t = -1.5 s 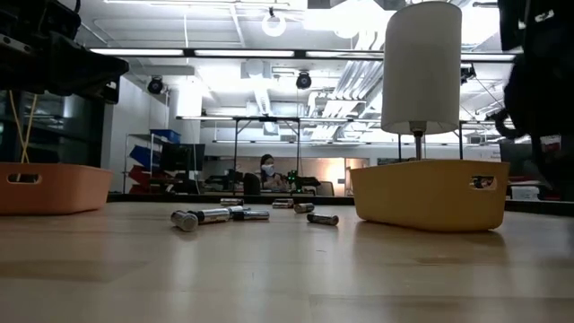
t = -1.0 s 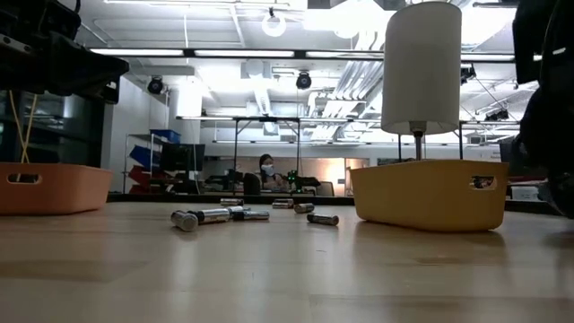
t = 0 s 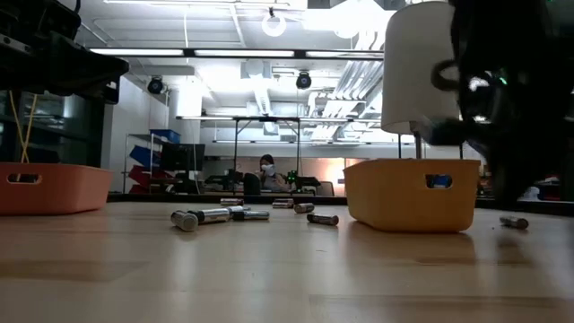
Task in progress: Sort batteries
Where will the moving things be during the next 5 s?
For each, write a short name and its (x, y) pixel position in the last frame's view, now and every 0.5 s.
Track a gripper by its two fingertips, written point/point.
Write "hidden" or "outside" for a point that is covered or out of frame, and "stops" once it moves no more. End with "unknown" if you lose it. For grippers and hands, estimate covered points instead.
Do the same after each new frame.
yellow basket: (412, 195) (412, 195) (412, 195) (412, 195) (411, 195) (411, 195) (410, 195) (385, 195) (378, 195) stops
silver and black battery: (514, 222) hidden hidden hidden (559, 224) hidden hidden (448, 220) (448, 221) (476, 209) hidden
thin silver battery: (323, 219) (323, 219) (323, 219) (323, 219) (323, 219) (323, 219) (323, 219) (305, 219) (287, 219) (278, 219) (276, 219)
robot's right gripper: (494, 206)/(494, 206) (505, 171)/(505, 171) outside (569, 236)/outside (557, 181)/(558, 181) (498, 184)/(504, 185) (442, 202)/(469, 206) (415, 200)/(440, 207) (435, 231)/(462, 235) (491, 219)/(493, 219) (388, 140)/(389, 141)

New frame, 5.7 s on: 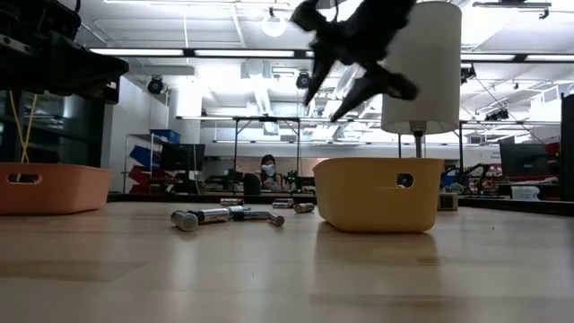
silver and black battery: (304, 208) (304, 208) (304, 208) (308, 208) hidden (358, 122) (356, 133) hidden hidden hidden hidden
robot's right gripper: (309, 108)/(332, 123) (274, 176)/(297, 184) (299, 187)/(322, 190) (297, 208)/(320, 213) (345, 209)/(349, 209) (356, 117)/(359, 118) (359, 130)/(367, 133) (351, 136)/(367, 141) (234, 127)/(246, 139) (280, 163)/(288, 170) (265, 174)/(267, 176)

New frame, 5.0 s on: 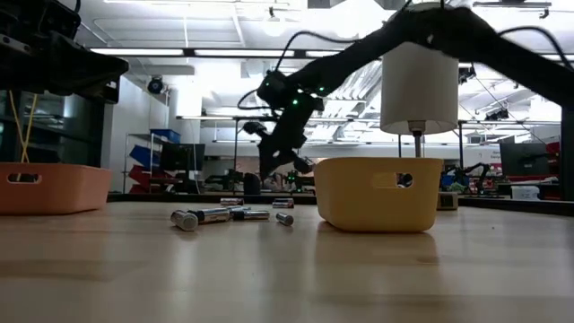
robot's right gripper: (265, 174)/(267, 176) (291, 197)/(291, 197) (277, 194)/(277, 194) (275, 192)/(275, 192) (268, 201)/(268, 201) (272, 163)/(272, 163) (327, 177)/(327, 177) (325, 200)/(325, 200) (328, 204)/(328, 204) (348, 194)/(348, 194) (350, 197)/(350, 197)

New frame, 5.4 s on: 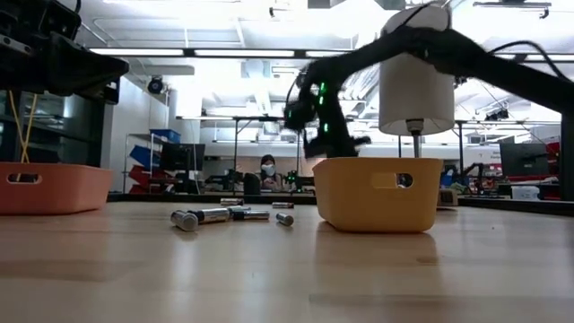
robot's left gripper: (125, 68)/(125, 68) (125, 68)/(125, 68) (125, 68)/(125, 68) (125, 68)/(125, 68) (125, 68)/(125, 68) (125, 68)/(125, 68) (125, 68)/(125, 68) (125, 68)/(125, 68) (125, 68)/(125, 68) (123, 40)/(123, 39) outside
robot's right gripper: (353, 185)/(353, 185) (352, 197)/(352, 197) (382, 200)/(382, 200) (398, 199)/(398, 199) (389, 198)/(396, 197) (396, 218)/(411, 216) (427, 208)/(429, 207) (395, 134)/(398, 136) (362, 110)/(387, 135) (344, 10)/(357, 41) outside/(372, 18)

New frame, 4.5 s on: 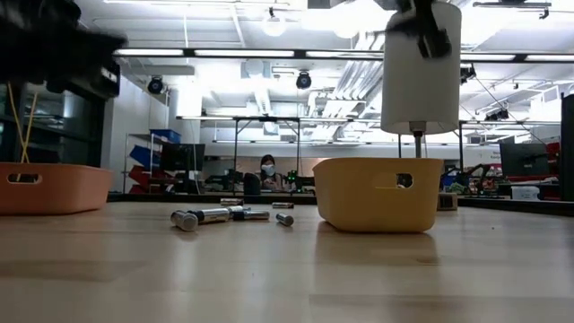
thin silver battery: (239, 210) (239, 210) (238, 210) (238, 209) (237, 209) (173, 111) (63, 118) hidden hidden hidden hidden
robot's left gripper: (123, 40)/(123, 39) outside (227, 140)/(226, 138) (244, 197)/(234, 203) (225, 216)/(225, 216) (157, 107)/(157, 107) (63, 121)/(66, 122) (149, 119)/(153, 102) (179, 196)/(161, 203) (209, 215)/(191, 220) (191, 186)/(190, 186)
robot's right gripper: (344, 10)/(357, 41) outside/(372, 18) (385, 30)/(396, 52) (391, 36)/(401, 56) (389, 37)/(401, 57) (384, 32)/(397, 53) (384, 32)/(397, 53) (386, 33)/(398, 54) (393, 43)/(405, 63) stops

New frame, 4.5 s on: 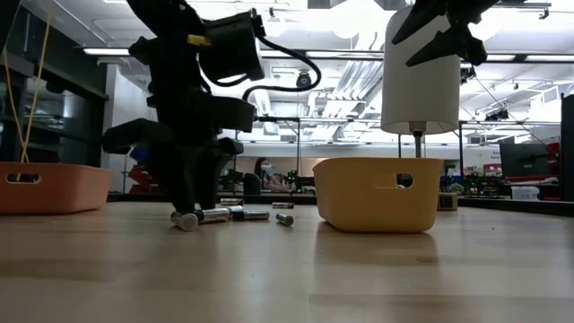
silver and black battery: (184, 220) (184, 220) (184, 220) (184, 220) (184, 220) (184, 220) (185, 170) (122, 137) hidden hidden hidden
robot's left gripper: (209, 215)/(191, 220) (191, 186)/(190, 186) (80, 144)/(81, 144) (52, 140)/(64, 140) (183, 124)/(164, 118) (208, 190)/(172, 193) (172, 221)/(166, 221) (168, 106)/(168, 105) (44, 142)/(51, 142) (160, 134)/(169, 121) (226, 192)/(243, 187)

